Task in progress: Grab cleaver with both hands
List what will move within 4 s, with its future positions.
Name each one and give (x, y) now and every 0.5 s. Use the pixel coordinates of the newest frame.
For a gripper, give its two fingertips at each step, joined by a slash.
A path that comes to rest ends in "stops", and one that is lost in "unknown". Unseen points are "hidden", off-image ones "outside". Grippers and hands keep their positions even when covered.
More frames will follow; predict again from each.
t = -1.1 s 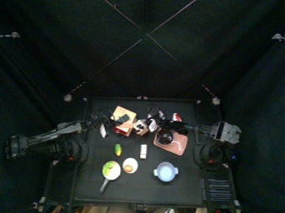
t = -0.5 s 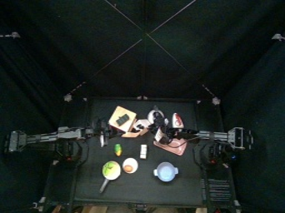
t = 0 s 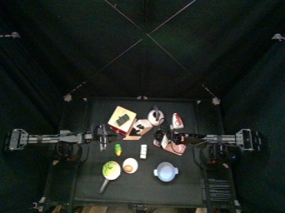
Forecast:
cleaver with dark handle: (130, 138) (133, 140) (137, 142) (138, 143) stops
robot's left gripper: (120, 136)/(120, 140) (125, 140)/(125, 144) (127, 141)/(127, 145) stops
robot's right gripper: (152, 140)/(154, 135) (154, 147)/(156, 142) (154, 148)/(157, 143) (156, 148)/(160, 145) (158, 139)/(162, 135) (153, 143)/(155, 137) (151, 150)/(152, 142) (150, 149)/(150, 140) (147, 146)/(149, 137)

